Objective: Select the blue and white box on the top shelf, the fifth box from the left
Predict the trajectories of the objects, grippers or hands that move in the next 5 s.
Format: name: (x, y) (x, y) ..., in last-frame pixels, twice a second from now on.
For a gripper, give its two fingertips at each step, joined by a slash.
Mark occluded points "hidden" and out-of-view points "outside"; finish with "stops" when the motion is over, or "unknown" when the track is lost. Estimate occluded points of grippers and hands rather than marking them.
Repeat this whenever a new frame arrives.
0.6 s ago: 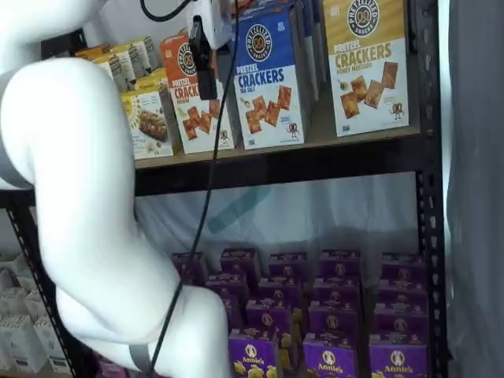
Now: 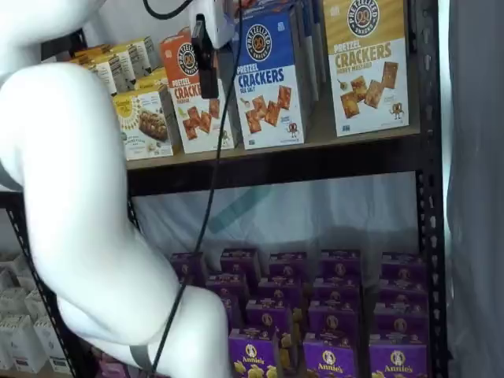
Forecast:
robot gripper: (209, 97)/(227, 82) (204, 77)/(223, 64) (199, 58)/(220, 46) (202, 44)/(222, 33) (218, 38)/(235, 28) (232, 40)/(247, 31) (242, 46)/(255, 36) (248, 54)/(260, 43) (251, 58)/(261, 48) (252, 59)/(259, 52) (252, 59)/(258, 52)

